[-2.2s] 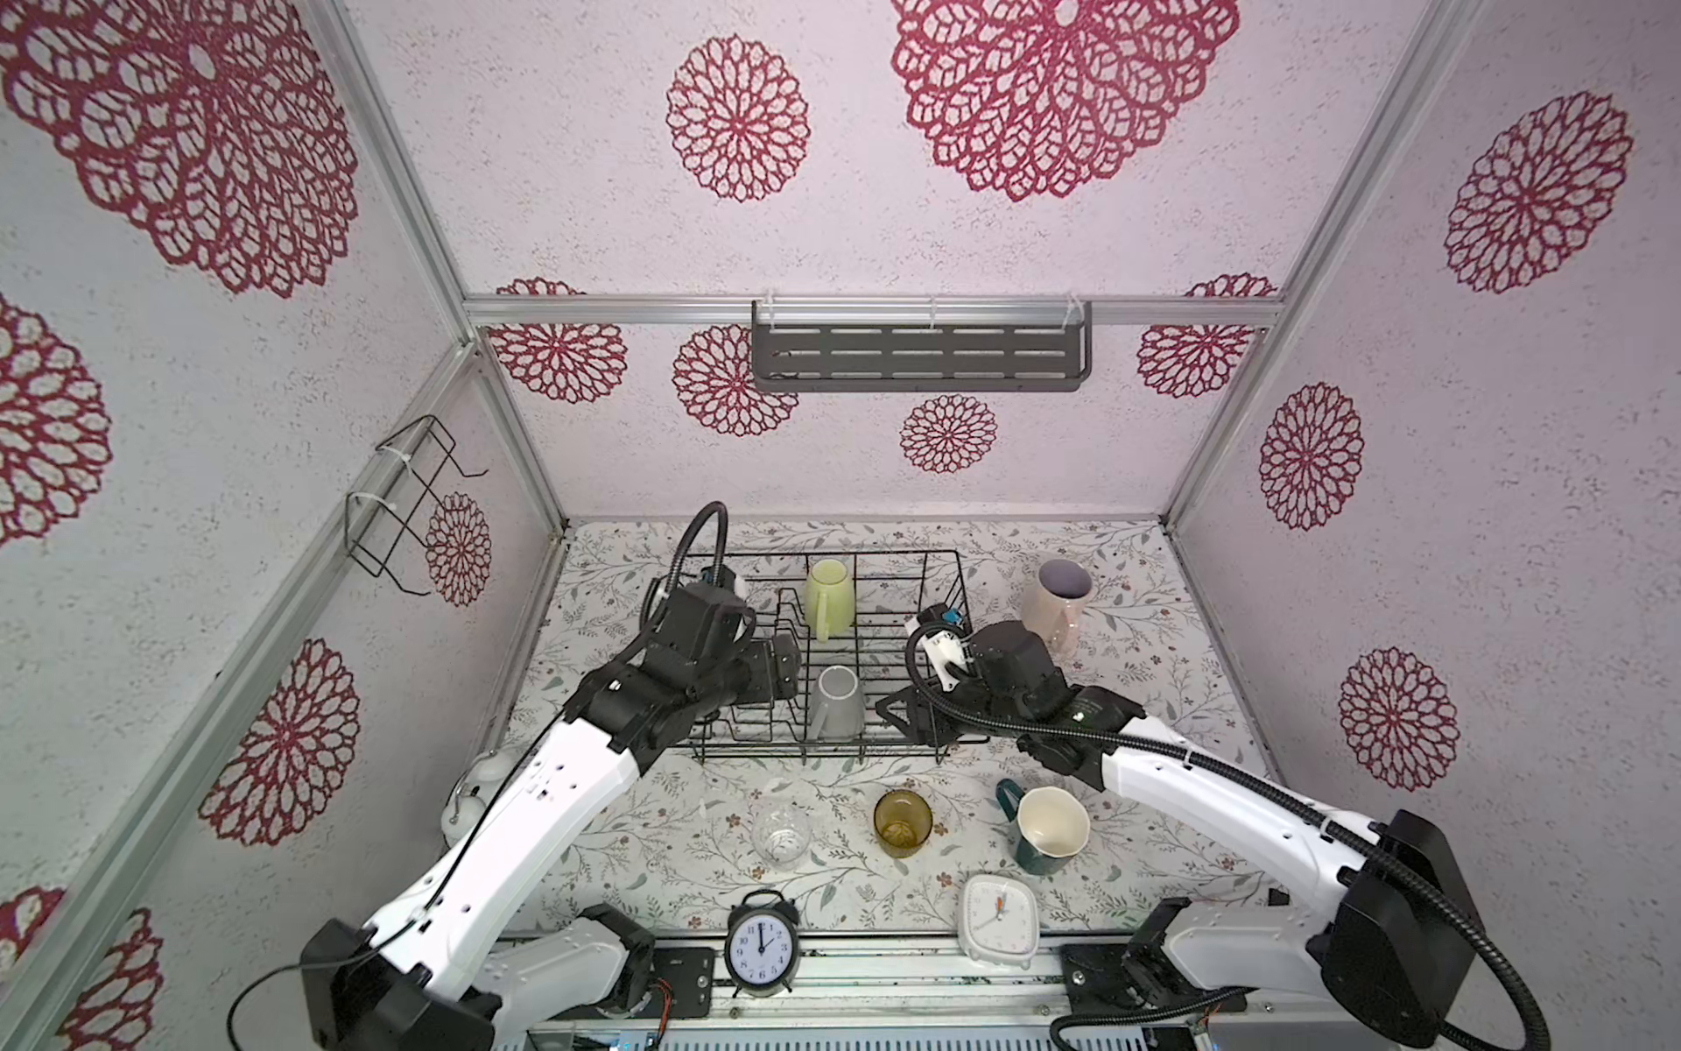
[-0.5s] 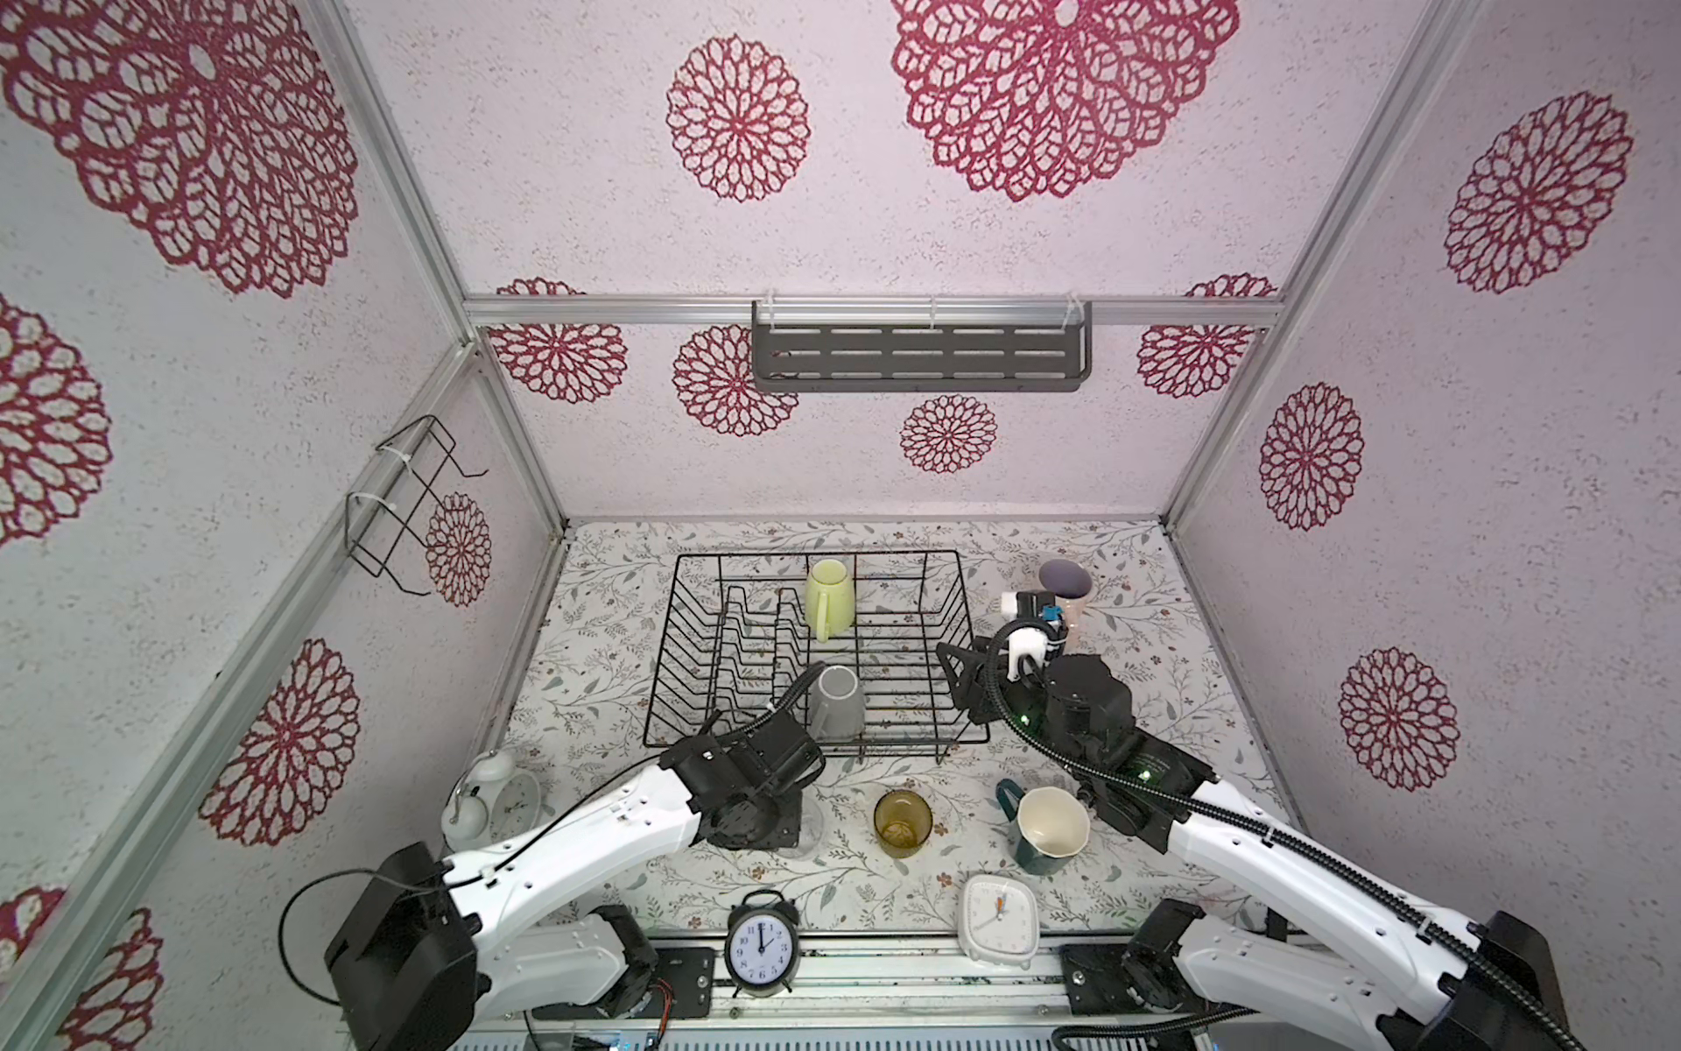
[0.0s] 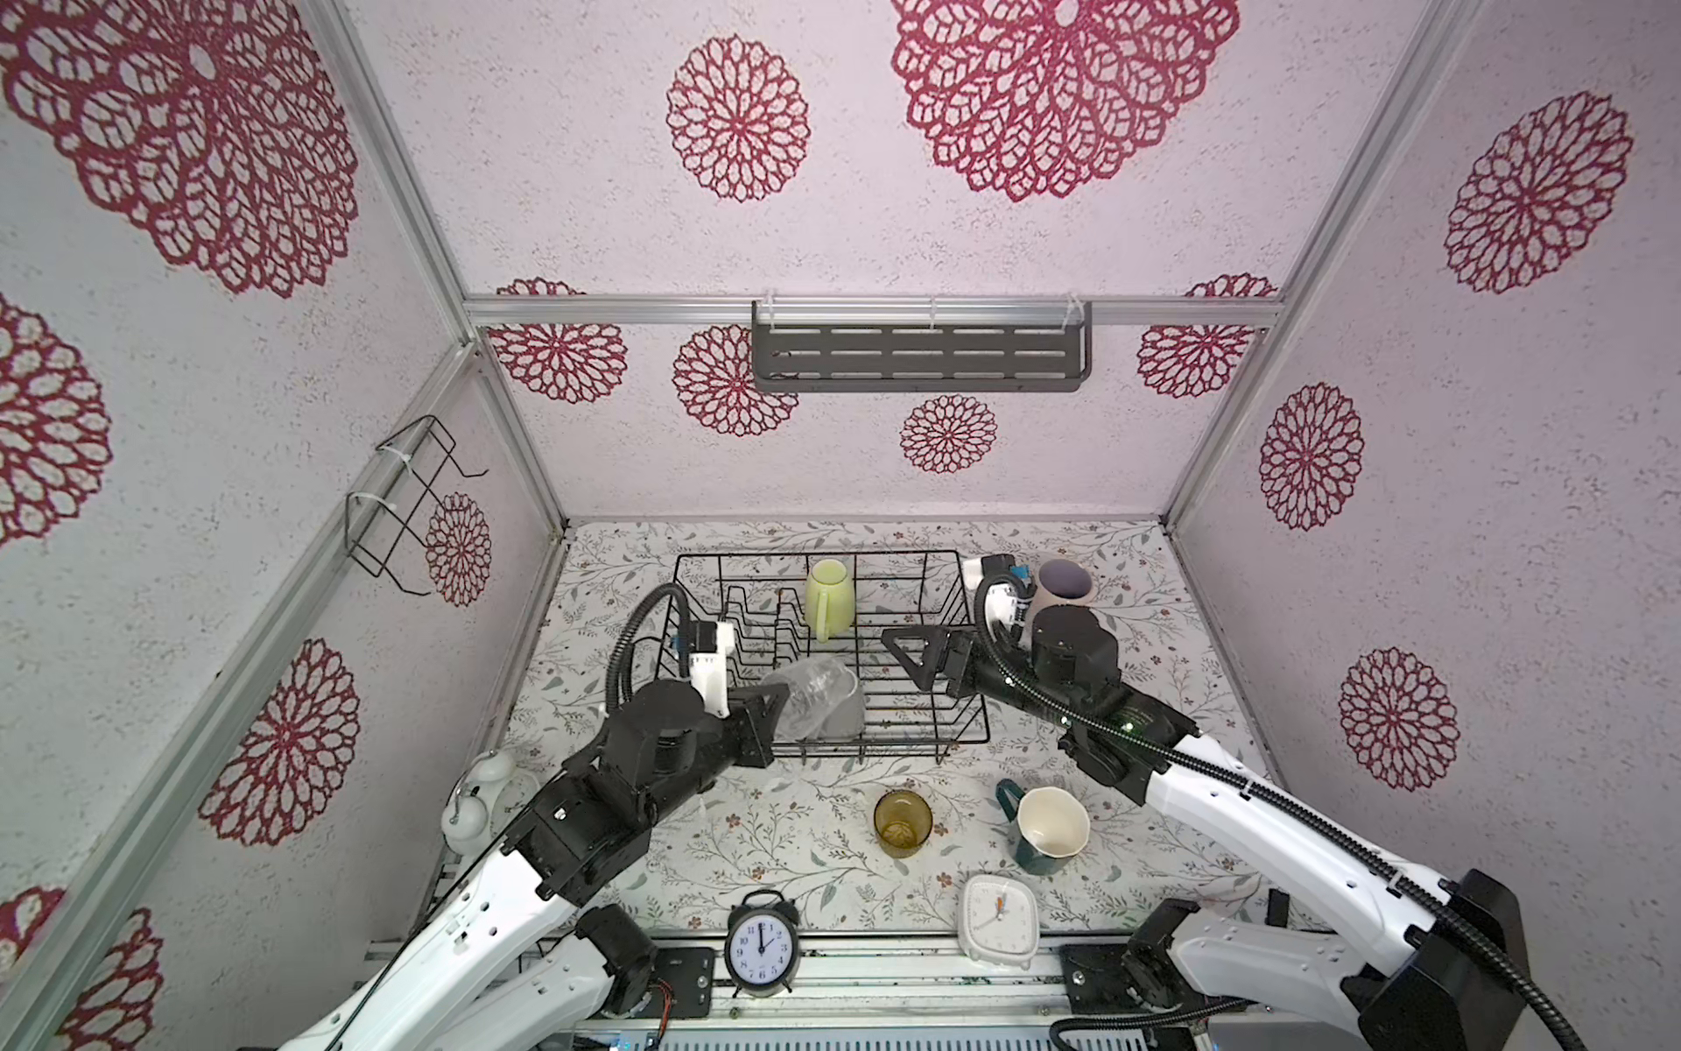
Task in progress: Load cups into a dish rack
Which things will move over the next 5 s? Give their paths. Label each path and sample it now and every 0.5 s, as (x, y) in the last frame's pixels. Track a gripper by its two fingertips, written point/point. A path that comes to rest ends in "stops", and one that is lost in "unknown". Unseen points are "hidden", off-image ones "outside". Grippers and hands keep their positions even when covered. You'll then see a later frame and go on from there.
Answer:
clear glass: (814, 696) (843, 644) (848, 649) (848, 647) (855, 636) (856, 638) (849, 641) (840, 648) stops
robot's left gripper: (782, 689)/(787, 689) (827, 650)/(830, 649) (849, 647)/(851, 646) (835, 653)/(859, 644) (731, 680)/(777, 656) (703, 711)/(754, 683) stops
robot's right gripper: (883, 636)/(921, 634) (856, 640)/(864, 658) (851, 621)/(846, 640) (847, 620)/(843, 638) (845, 604)/(865, 613) (840, 624)/(870, 611) (834, 649)/(858, 624) (821, 661)/(837, 630) stops

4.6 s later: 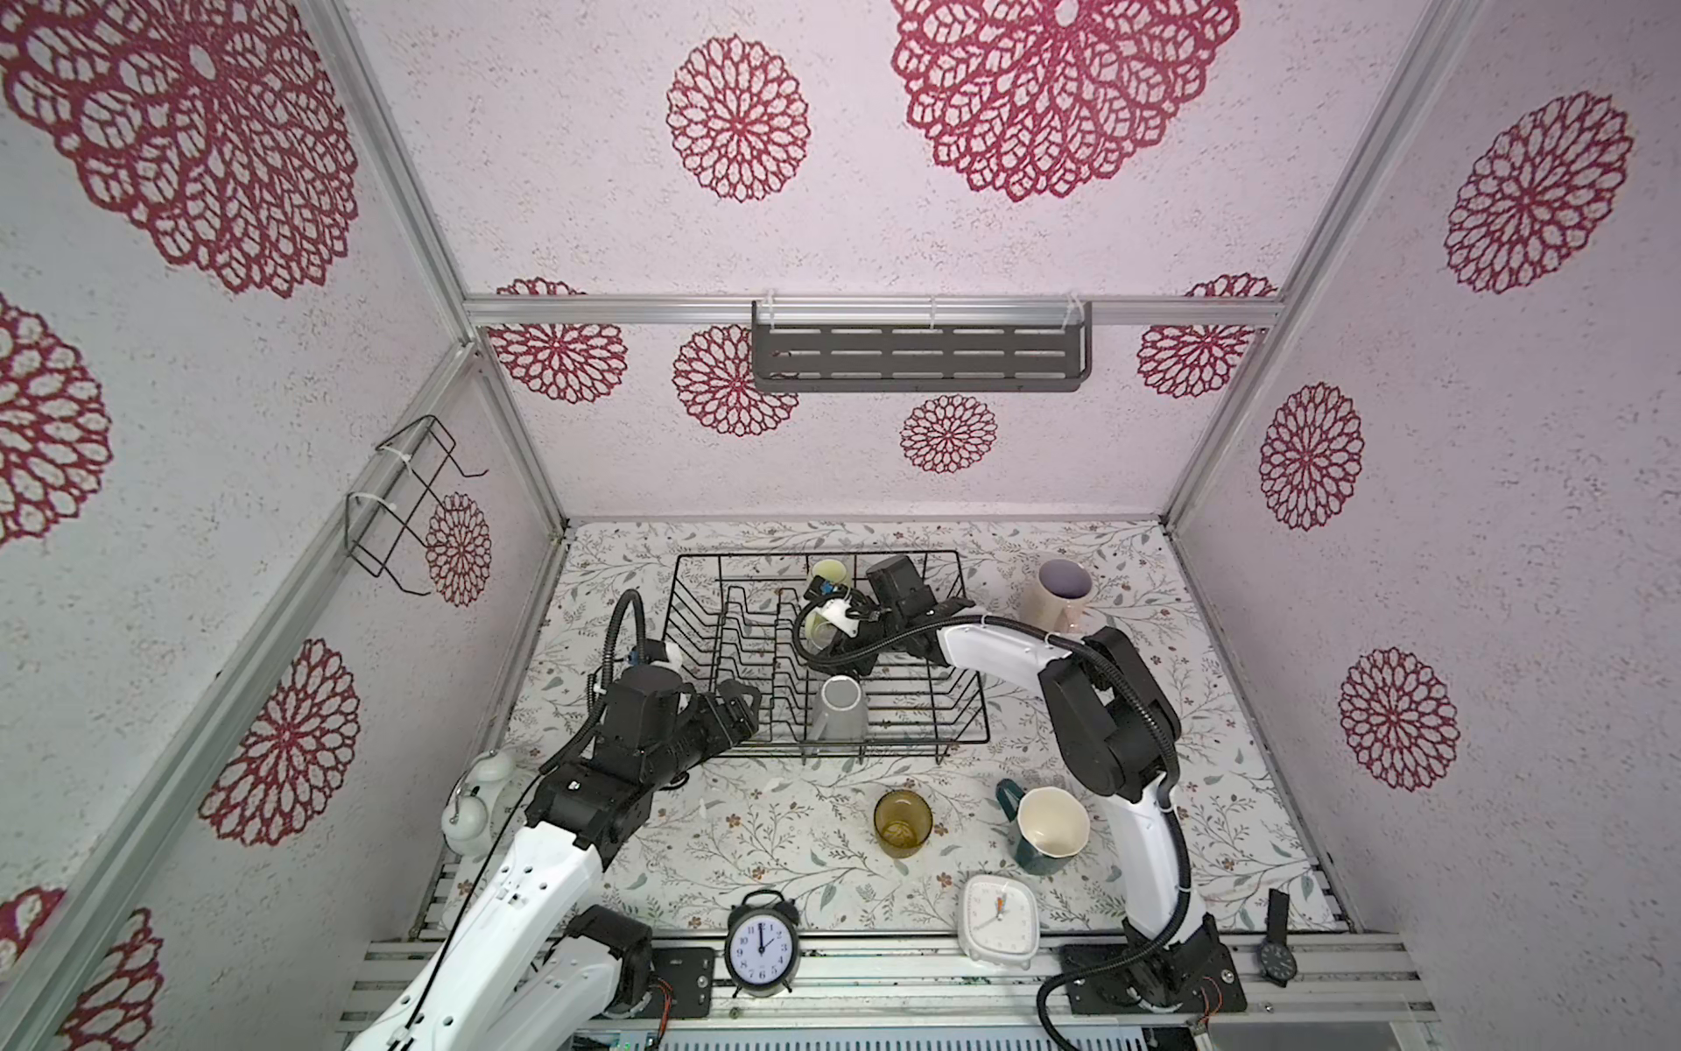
pink mug: (1056, 602) (1056, 602) (1056, 602) (1056, 602) (1056, 602) (1055, 602) (1053, 602) (1054, 607) (1051, 600) (1017, 573) (952, 554)
robot's left gripper: (707, 722)/(757, 694) (708, 720)/(759, 692) (709, 724)/(759, 696) (745, 714)/(790, 693) (759, 726)/(806, 712) (745, 732)/(795, 717) (739, 741)/(787, 725) (732, 748)/(781, 730) (748, 731)/(791, 713) (770, 687)/(799, 671) (798, 666)/(824, 647)
robot's right gripper: (810, 665)/(830, 625) (814, 661)/(836, 622) (824, 644)/(845, 607) (867, 605)/(900, 578) (1011, 561)/(1067, 565) (1057, 618)/(1102, 627) (1051, 622)/(1084, 624) (1058, 636)/(1071, 637) (1056, 628)/(1068, 630) (1036, 574)/(1046, 578) (961, 552)/(967, 557)

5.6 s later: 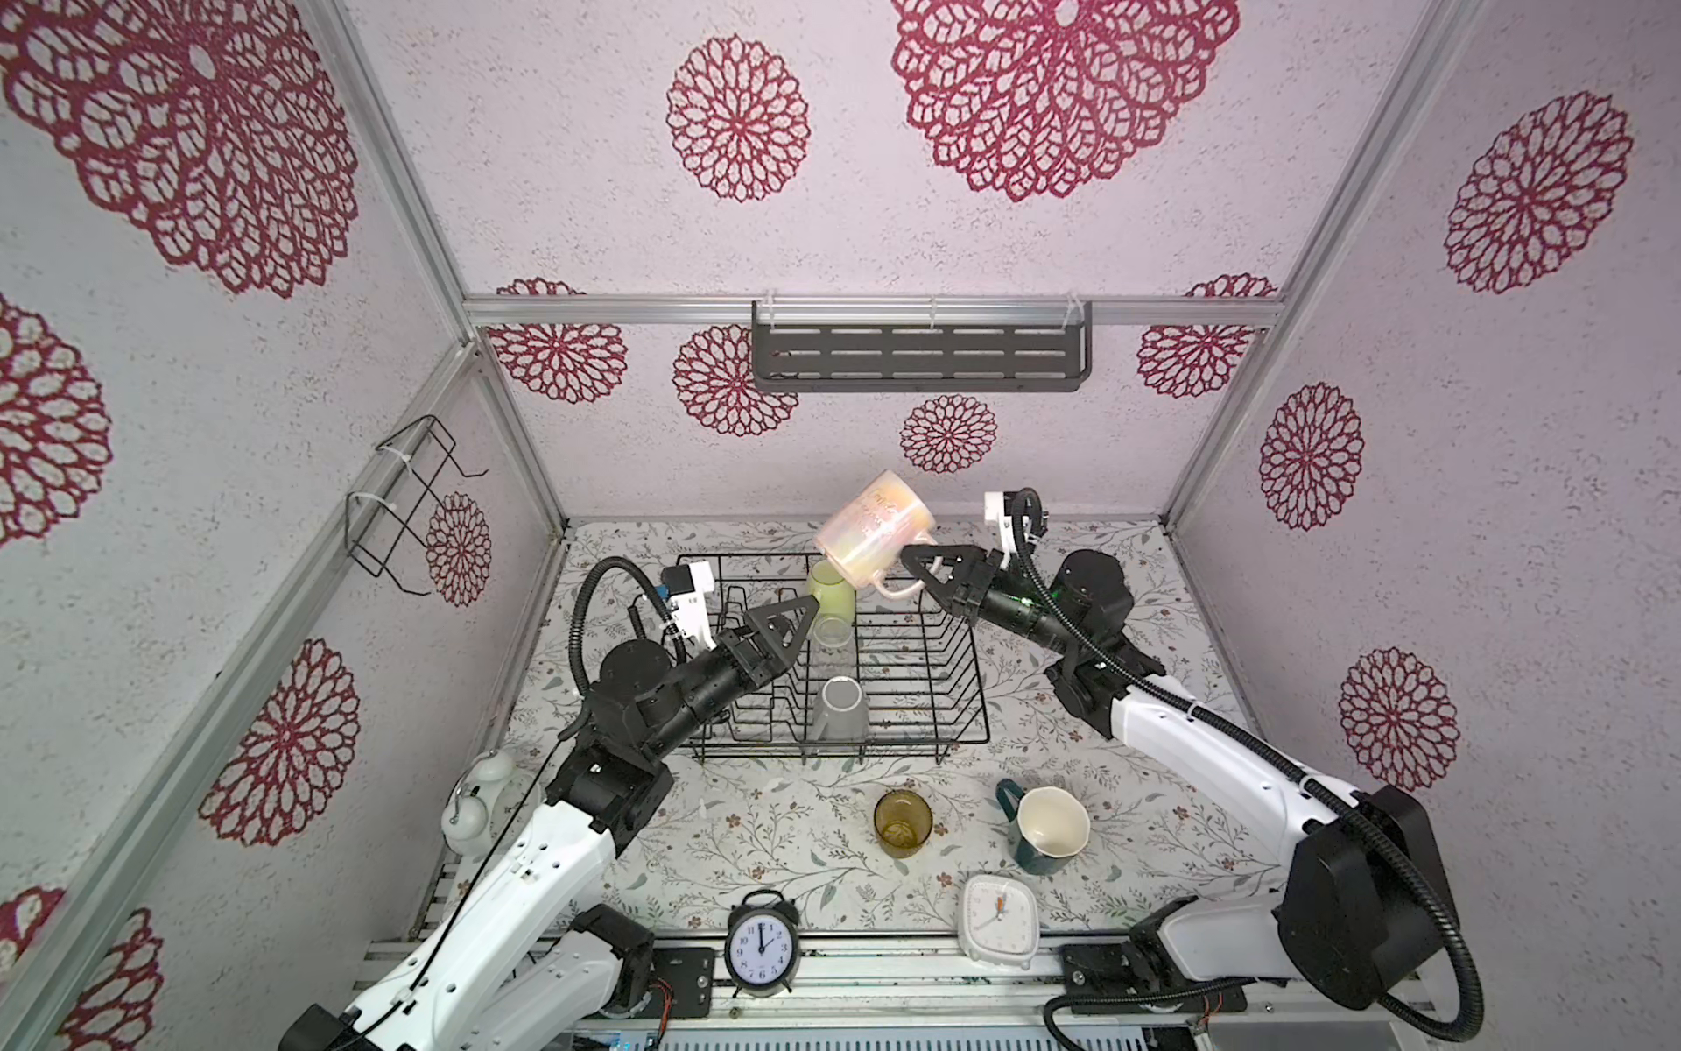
pink mug: (875, 531) (849, 539) (828, 552) (820, 565) (823, 576) (825, 584) (830, 583) (861, 591) (884, 602) (885, 622) (896, 631)
robot's left gripper: (785, 619)/(813, 600) (787, 601)/(810, 581) (793, 590)/(812, 571) (795, 591)/(811, 567) (799, 593)/(811, 562) (797, 616)/(810, 575) (792, 604)/(818, 559) (838, 577)/(893, 554) (843, 585)/(901, 580) (857, 594)/(914, 596) (870, 614)/(926, 618)
robot's right gripper: (902, 551)/(903, 557) (880, 555)/(877, 560) (863, 579)/(860, 585) (855, 588)/(851, 595) (853, 594)/(849, 600) (871, 595)/(861, 613) (934, 597)/(931, 622) (1010, 600)/(1022, 622) (1015, 613)/(1035, 634) stops

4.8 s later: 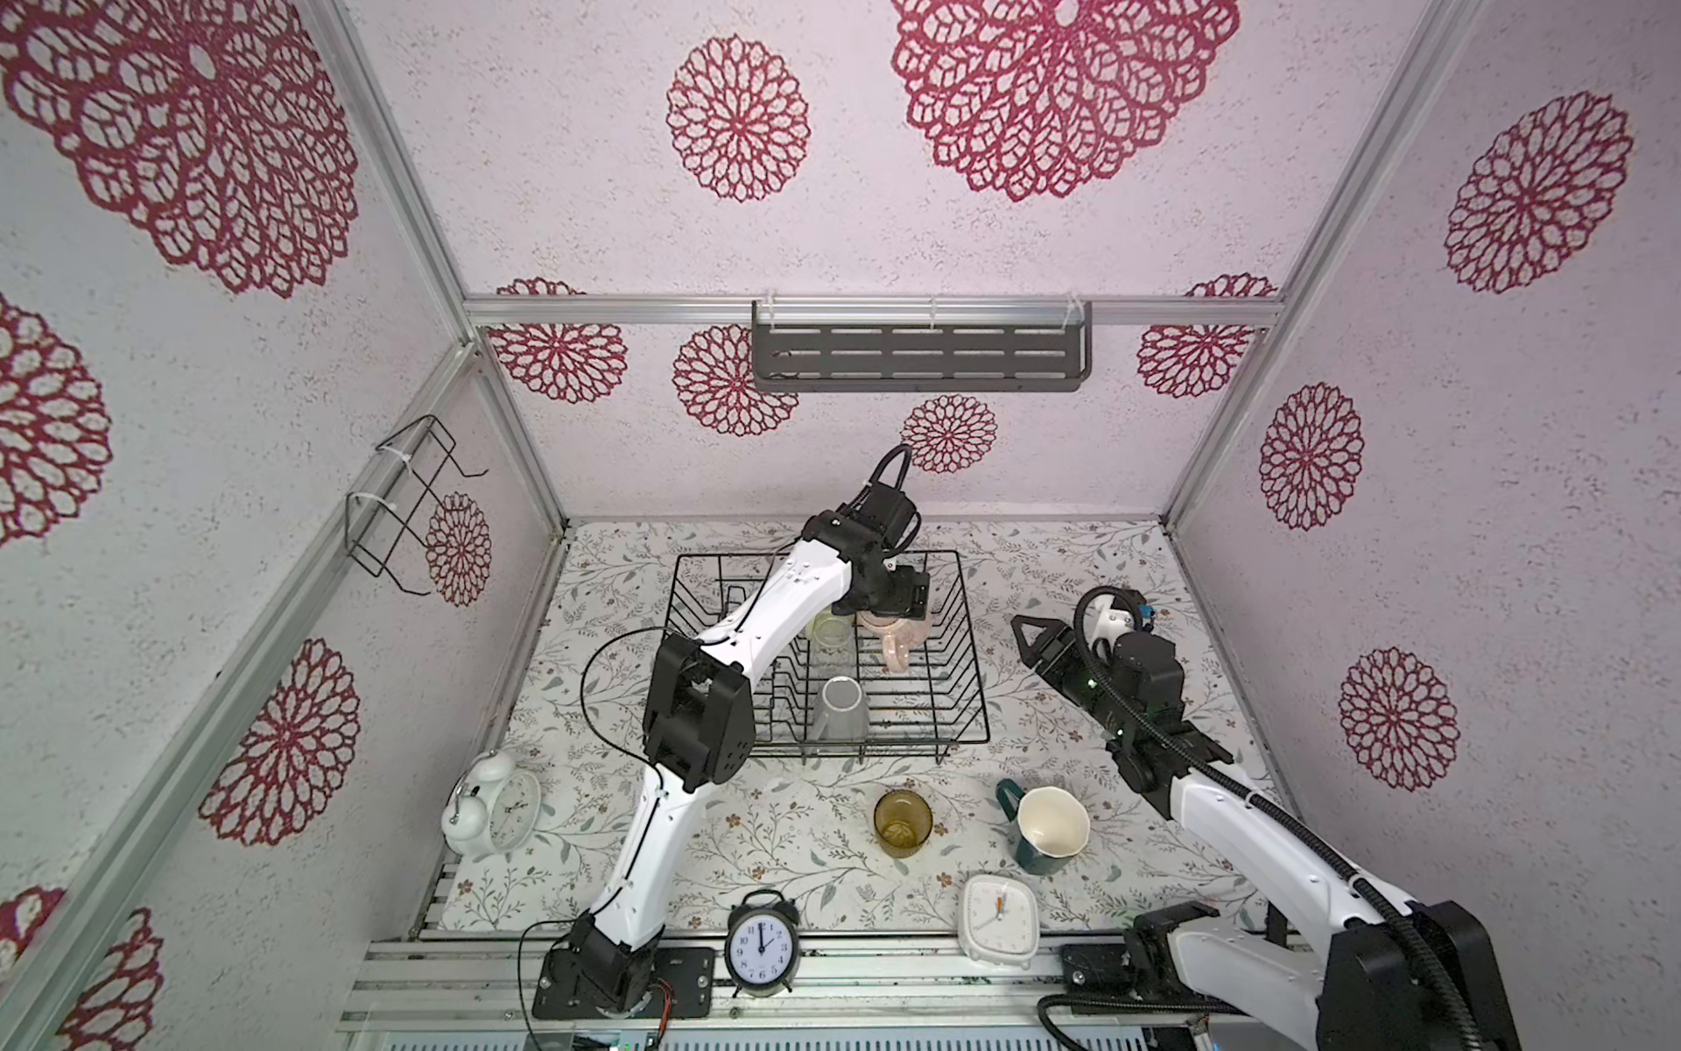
robot's left gripper: (866, 606)/(923, 610) (873, 614)/(930, 620) (869, 614)/(927, 621) (869, 606)/(930, 614) (869, 591)/(931, 600) (844, 541)/(912, 550) (730, 590)/(804, 585) (669, 659)/(742, 641) stops
robot's right gripper: (1014, 620)/(1037, 641) (1014, 620)/(1038, 641) (1013, 623)/(1038, 645) (1012, 624)/(1036, 645) (1008, 628)/(1034, 648) (951, 644)/(978, 647) (915, 676)/(940, 670) (902, 670)/(927, 662) (896, 670)/(917, 661) (908, 657)/(920, 652) (918, 633)/(930, 629)

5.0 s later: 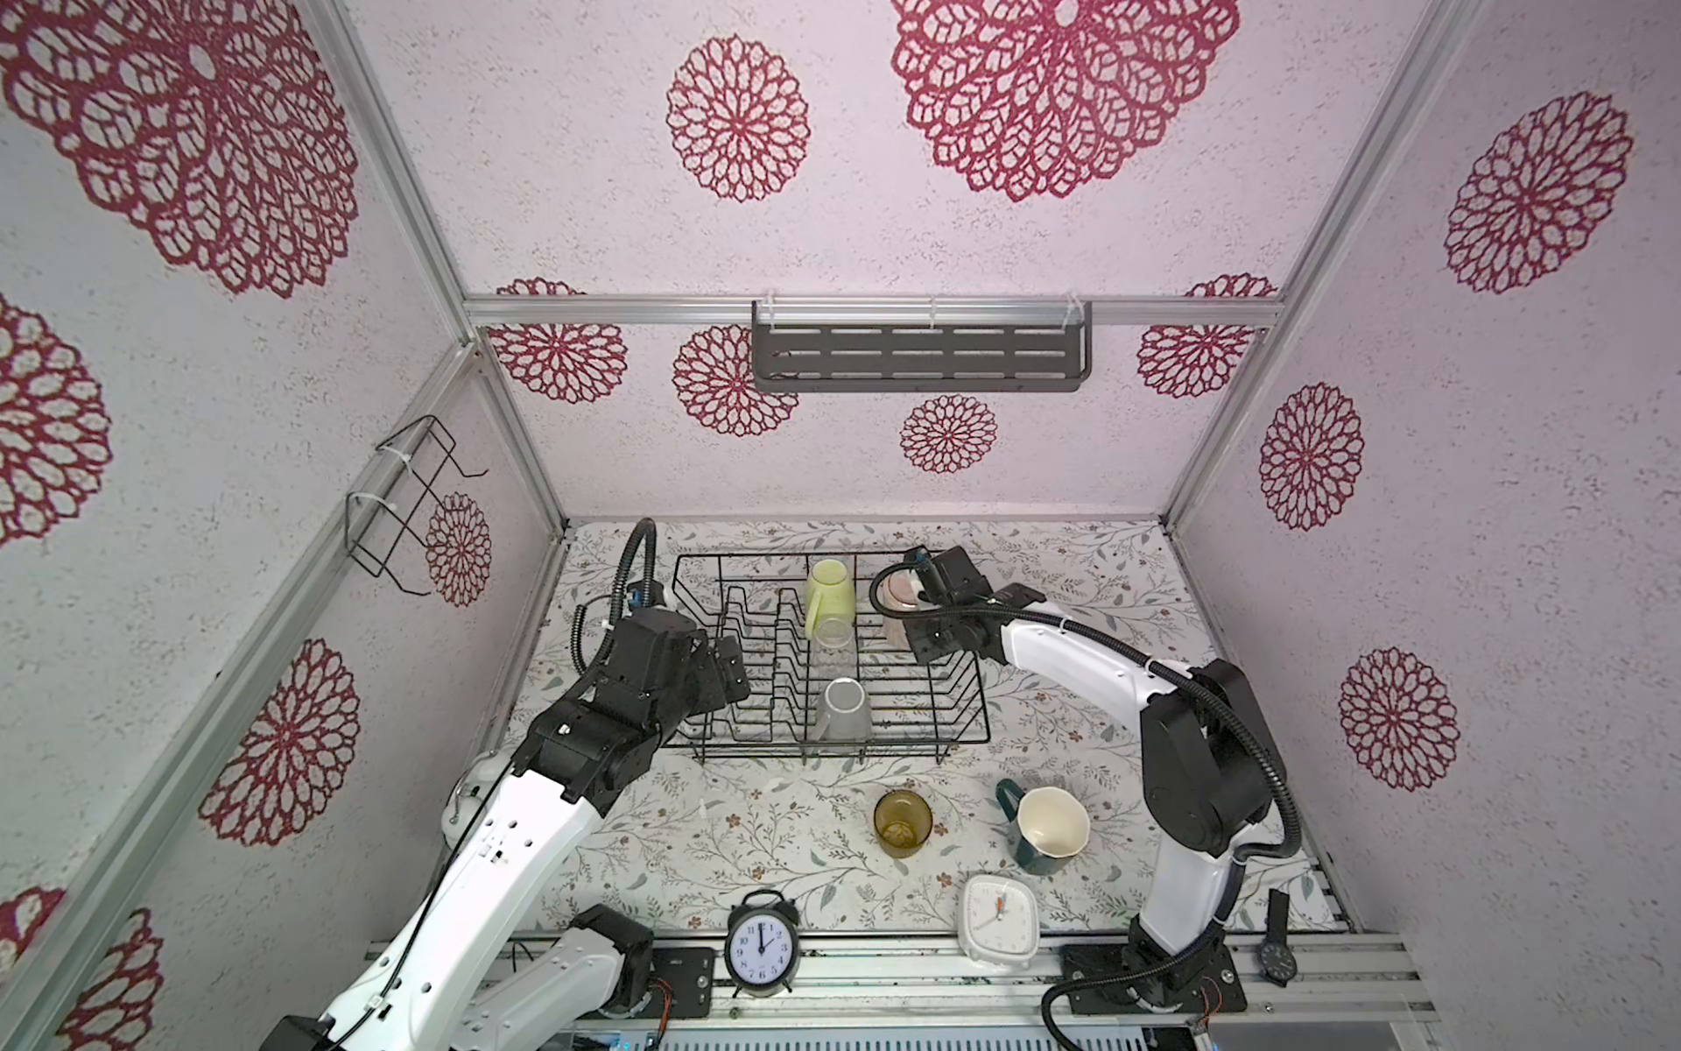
amber glass: (901, 820) (901, 820) (901, 820) (901, 820) (901, 820) (901, 820) (901, 820) (901, 824) (898, 828) (851, 728) (843, 657)
robot's left gripper: (665, 671)/(738, 652) (666, 675)/(738, 656) (670, 676)/(742, 657) (669, 677)/(741, 658) (710, 703)/(777, 691) (822, 779)/(887, 798) (846, 813)/(900, 827) (869, 818)/(883, 822) (873, 826)/(878, 827) (826, 720)/(831, 720) (820, 655)/(823, 655)
robot's right gripper: (918, 633)/(930, 629) (912, 618)/(924, 615) (911, 620)/(923, 617) (902, 612)/(929, 604) (923, 615)/(954, 607) (974, 643)/(1042, 636) (993, 630)/(1060, 632) (989, 633)/(1054, 631) (990, 638)/(1055, 637) (937, 646)/(972, 645) (904, 636)/(900, 657)

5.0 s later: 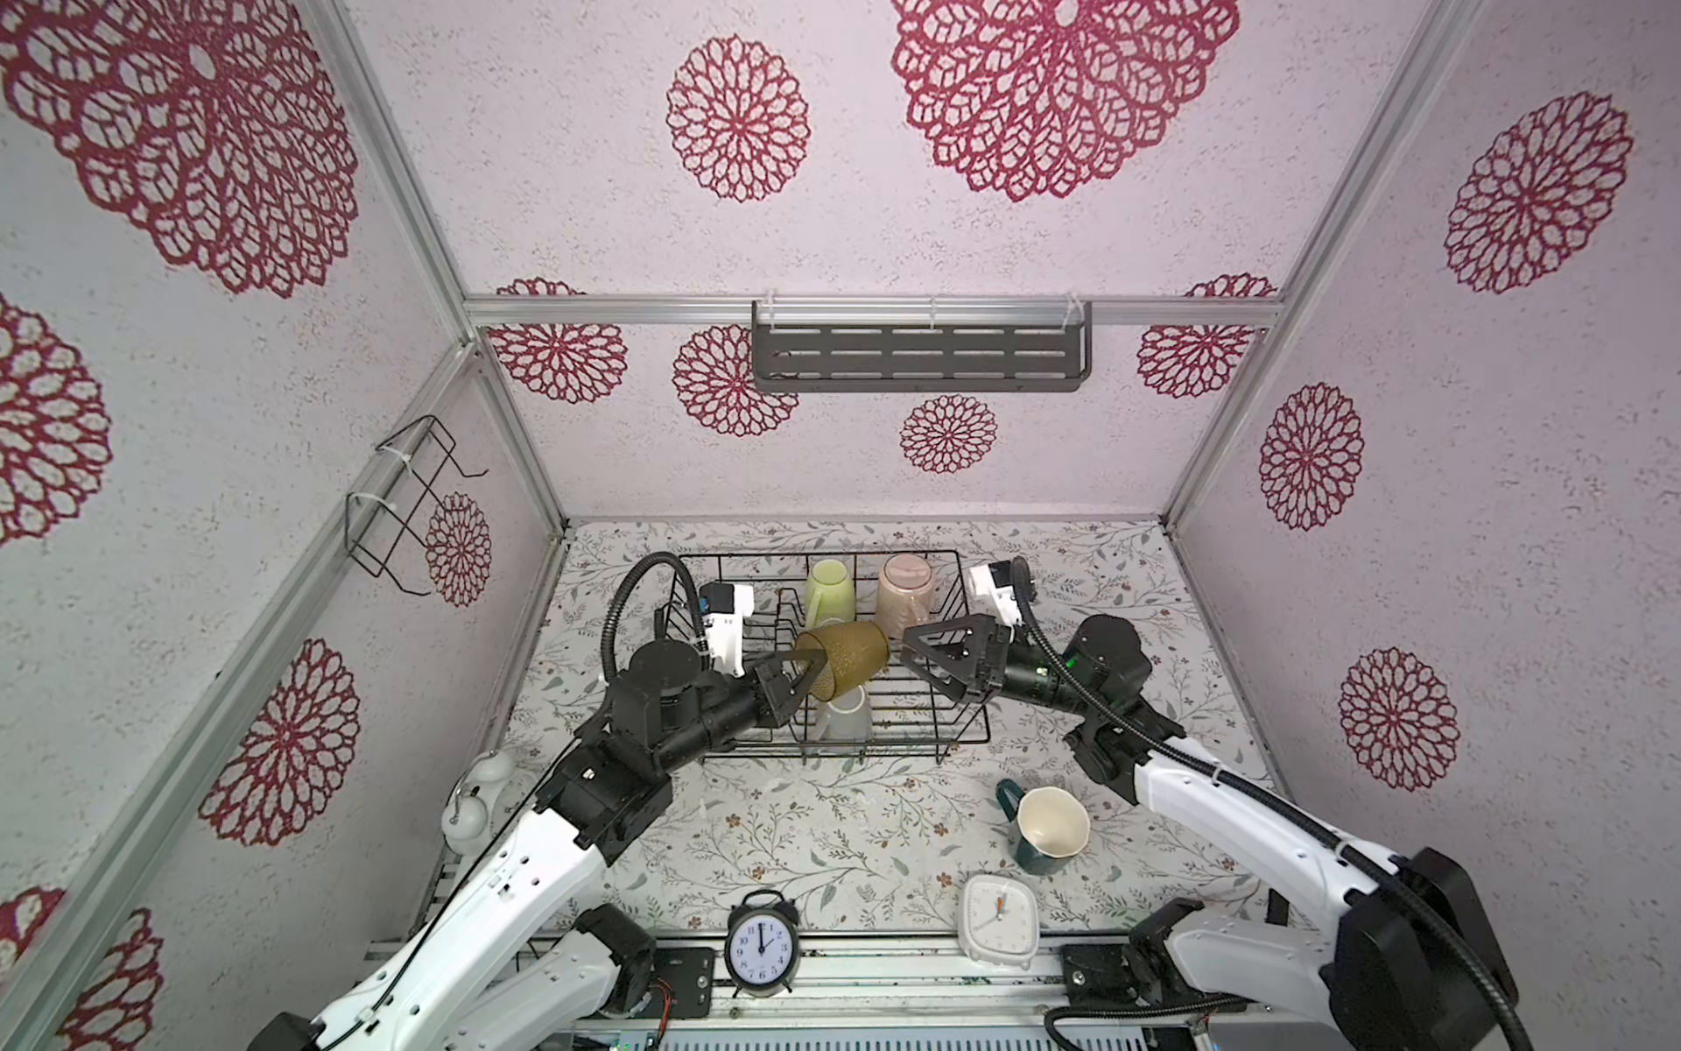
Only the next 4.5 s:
amber glass: (843, 657) (857, 631) (858, 631) (872, 633) (893, 641) (917, 660) stops
robot's left gripper: (820, 655)/(823, 655) (843, 629)/(846, 628) (853, 633)/(855, 632) (825, 642)/(848, 629) (743, 662)/(777, 644) (732, 679)/(769, 659) (730, 679)/(768, 660) (730, 680)/(767, 660) (737, 680)/(773, 663) (840, 673)/(886, 677)
robot's right gripper: (904, 636)/(900, 657) (882, 613)/(866, 636) (874, 610)/(859, 634) (867, 619)/(863, 637) (885, 633)/(915, 634) (900, 655)/(940, 648) (896, 660)/(936, 650) (890, 659)/(935, 648) (883, 650)/(940, 639) (978, 625)/(1043, 630)

